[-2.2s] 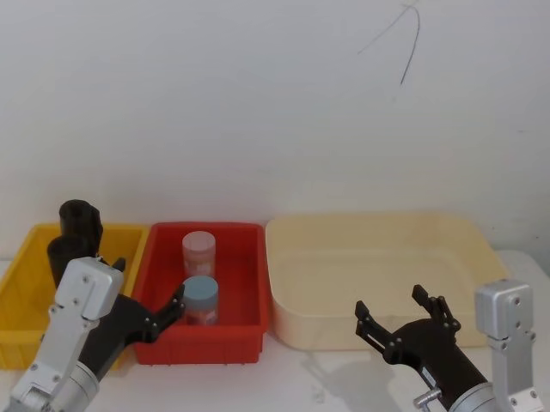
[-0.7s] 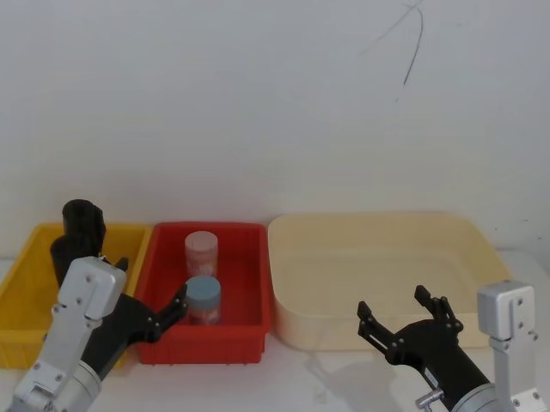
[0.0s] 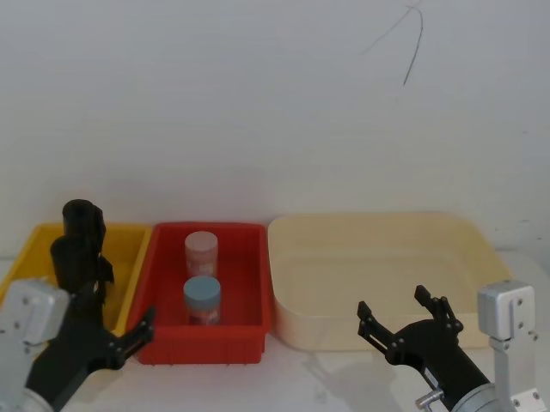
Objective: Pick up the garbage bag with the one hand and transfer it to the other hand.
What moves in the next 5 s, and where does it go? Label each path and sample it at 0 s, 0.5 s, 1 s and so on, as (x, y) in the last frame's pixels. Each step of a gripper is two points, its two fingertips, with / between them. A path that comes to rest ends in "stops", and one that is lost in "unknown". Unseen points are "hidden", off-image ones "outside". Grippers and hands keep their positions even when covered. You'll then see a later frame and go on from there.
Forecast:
black garbage bag roll: (78, 282) (78, 282) (78, 282) (78, 282) (76, 280) (90, 249) (109, 210) (151, 173) (199, 156) (229, 165) (232, 166)
robot's left gripper: (100, 282)/(158, 308) (50, 282)/(110, 302) (37, 263)/(96, 280) (45, 250)/(101, 265) (59, 246)/(101, 258) (70, 245)/(95, 253) (95, 191)/(116, 199) (147, 117)/(167, 125) (203, 118)/(222, 125) (226, 125)/(244, 131) (233, 127)/(251, 132)
robot's right gripper: (361, 303)/(416, 286) (361, 303)/(416, 286) (361, 303)/(416, 286) (361, 303)/(416, 286) (361, 303)/(416, 286) (361, 303)/(416, 286) (361, 303)/(416, 286) (361, 303)/(416, 286) (361, 302)/(415, 286) (337, 284)/(389, 263) (285, 267)/(334, 242)

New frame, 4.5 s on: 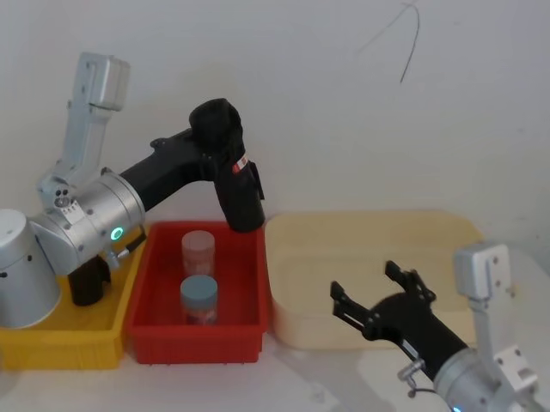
black garbage bag roll: (229, 165) (232, 166) (236, 167) (239, 167) (240, 167) (242, 167) (243, 167) (247, 165) (268, 164) (308, 173) (347, 198)
robot's left gripper: (226, 125)/(244, 131) (233, 127)/(251, 132) (235, 128)/(253, 133) (235, 128)/(253, 133) (235, 128)/(253, 133) (235, 128)/(253, 133) (235, 128)/(253, 133) (234, 127)/(256, 133) (224, 124)/(267, 136) (206, 122)/(255, 132) (165, 124)/(218, 131)
robot's right gripper: (337, 284)/(389, 263) (285, 267)/(334, 242) (262, 244)/(312, 219) (241, 233)/(291, 207) (223, 217)/(274, 192) (223, 200)/(272, 177) (231, 190)/(262, 176) (232, 188)/(262, 175) (244, 188)/(275, 178) (294, 189)/(323, 187) (333, 206)/(362, 206)

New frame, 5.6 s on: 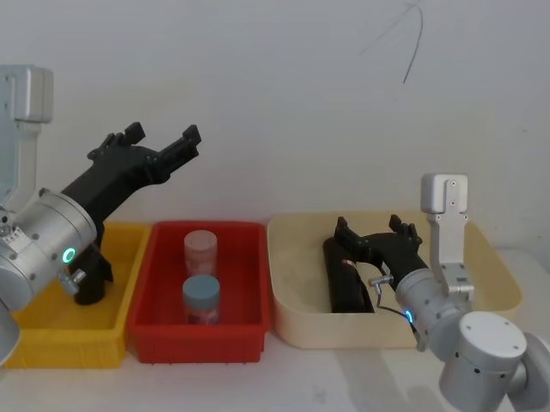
small jar with blue lid: (202, 302) (202, 302) (202, 302) (202, 302) (202, 302) (202, 302) (202, 302) (202, 302) (203, 301) (215, 278) (255, 240)
robot's right gripper: (341, 219)/(391, 216) (323, 222)/(374, 211) (257, 258)/(307, 234) (183, 295)/(233, 263) (163, 285)/(215, 260) (165, 277)/(217, 257) (168, 285)/(218, 264) (170, 293)/(220, 272) (180, 291)/(211, 278) (188, 273)/(220, 261) (233, 205)/(266, 200)

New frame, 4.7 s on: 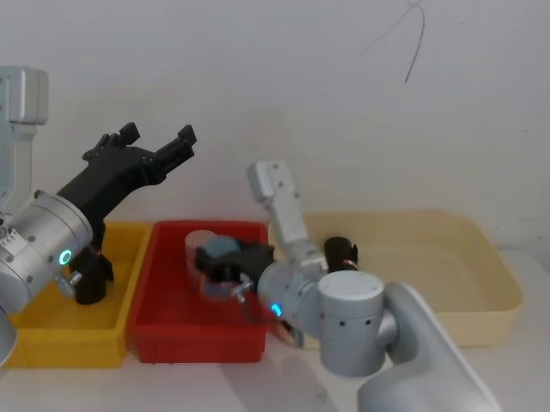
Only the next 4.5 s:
small jar with blue lid: (221, 267) (277, 223) (302, 220) (304, 245) (307, 271) (308, 281) stops
robot's left gripper: (139, 124)/(194, 130) (139, 124)/(194, 130) (139, 124)/(194, 130) (139, 125)/(194, 130) (147, 153)/(199, 159) (150, 180)/(202, 186) (151, 187)/(202, 194) stops
robot's right gripper: (199, 250)/(231, 241) (263, 183)/(296, 183) (305, 190)/(346, 195) (316, 198)/(367, 199) (308, 228)/(362, 217) (289, 256)/(344, 237) (282, 266)/(338, 244) (280, 269)/(336, 246) stops

